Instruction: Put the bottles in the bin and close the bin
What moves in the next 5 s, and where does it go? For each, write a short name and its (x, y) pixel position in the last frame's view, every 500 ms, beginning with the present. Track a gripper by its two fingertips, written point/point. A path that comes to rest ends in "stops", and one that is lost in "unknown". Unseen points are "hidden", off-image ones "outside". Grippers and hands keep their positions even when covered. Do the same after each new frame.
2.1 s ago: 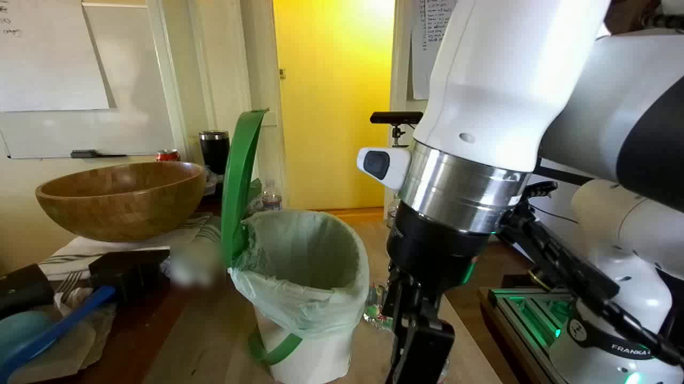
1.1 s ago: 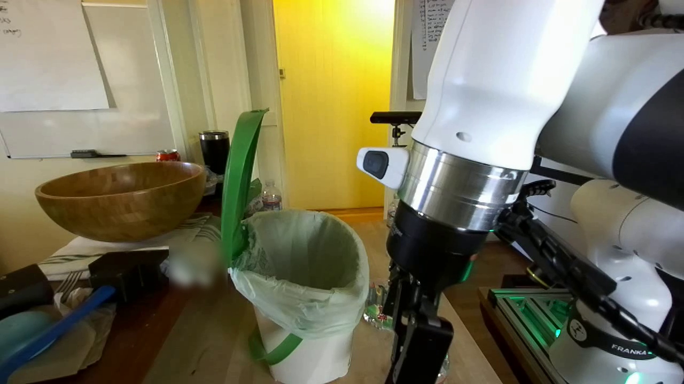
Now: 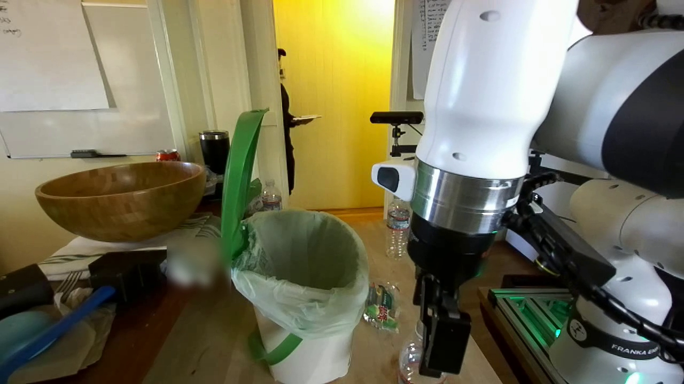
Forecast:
clear plastic water bottle: (422, 379) (422, 379) (422, 379) (422, 378) (417, 366) (404, 335) (392, 303) (382, 265) (374, 216) (354, 187) (338, 190)
gripper: (419, 304)/(427, 367) (422, 310)/(430, 368) (423, 329)/(427, 355) (423, 328)/(426, 353) (421, 308)/(423, 331) (419, 269)/(422, 290) (416, 227)/(418, 244) (414, 195)/(416, 209) (415, 145)/(416, 153) (394, 126)/(391, 130) (376, 136)/(369, 139)

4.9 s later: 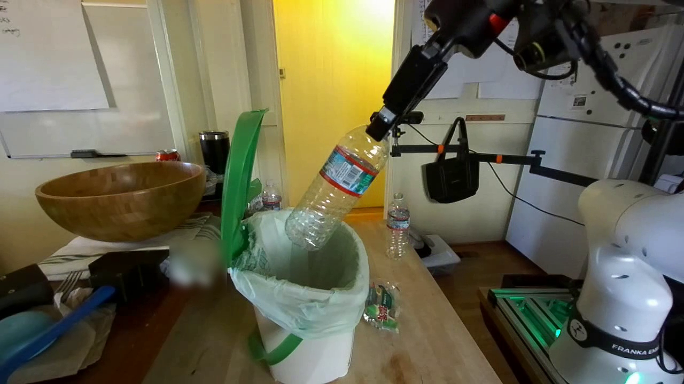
clear plastic water bottle: (339, 187) (331, 209) hidden hidden hidden hidden hidden hidden hidden hidden hidden
gripper: (378, 133)/(371, 136) (365, 155)/(357, 160) (360, 164)/(347, 172) (374, 151)/(352, 161) (397, 144)/(374, 147) (404, 149)/(382, 150) (404, 150)/(380, 151) (409, 148)/(383, 147) (416, 156)/(392, 158) (414, 164)/(392, 169) (412, 173)/(391, 179)

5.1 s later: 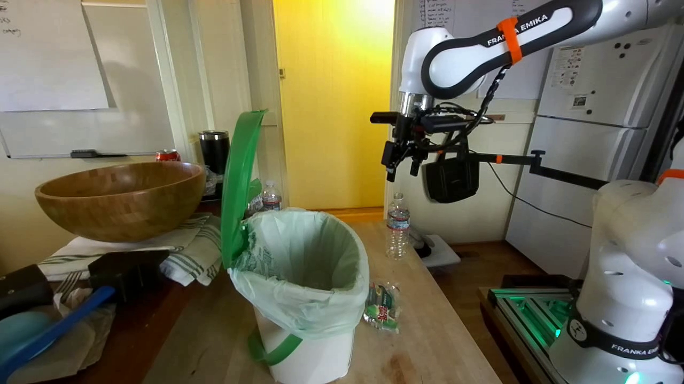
clear plastic water bottle: (398, 226) (398, 226) (398, 226) (398, 226) (398, 226) (398, 226) (398, 226) (397, 225) (389, 212) (374, 192) (352, 180)
gripper: (413, 176)/(392, 182) (413, 178)/(392, 185) (414, 188)/(394, 195) (412, 191)/(394, 199) (407, 189)/(389, 197) (407, 191)/(388, 199) (403, 198)/(393, 203) (401, 199)/(394, 202) (396, 186)/(389, 189) (385, 161)/(379, 164) (366, 147)/(360, 149)

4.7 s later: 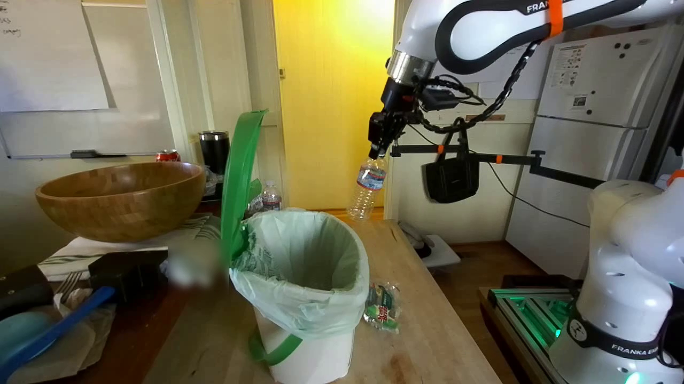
clear plastic water bottle: (368, 187) (345, 177) (322, 179) (320, 219) (318, 259) stops
gripper: (380, 156)/(373, 158) (361, 143)/(355, 145) (343, 141)/(339, 142) (336, 159)/(331, 163) (343, 172)/(333, 182) (336, 162)/(328, 173) (315, 125)/(312, 135) (293, 103)/(292, 113) (268, 88)/(267, 98) (246, 91)/(243, 100) (234, 103)/(231, 114)

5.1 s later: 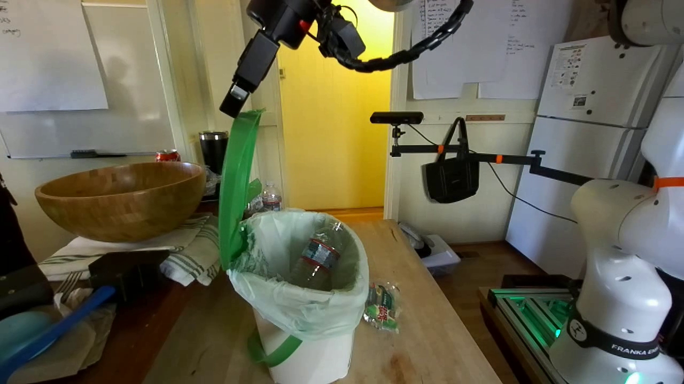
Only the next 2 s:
green bin lid: (235, 187) (241, 187) (256, 195) (303, 237) (301, 253)
gripper: (233, 103)/(229, 114) (236, 107)/(232, 116) (253, 119)/(249, 126) (272, 142)/(271, 151) (279, 140)/(279, 149)

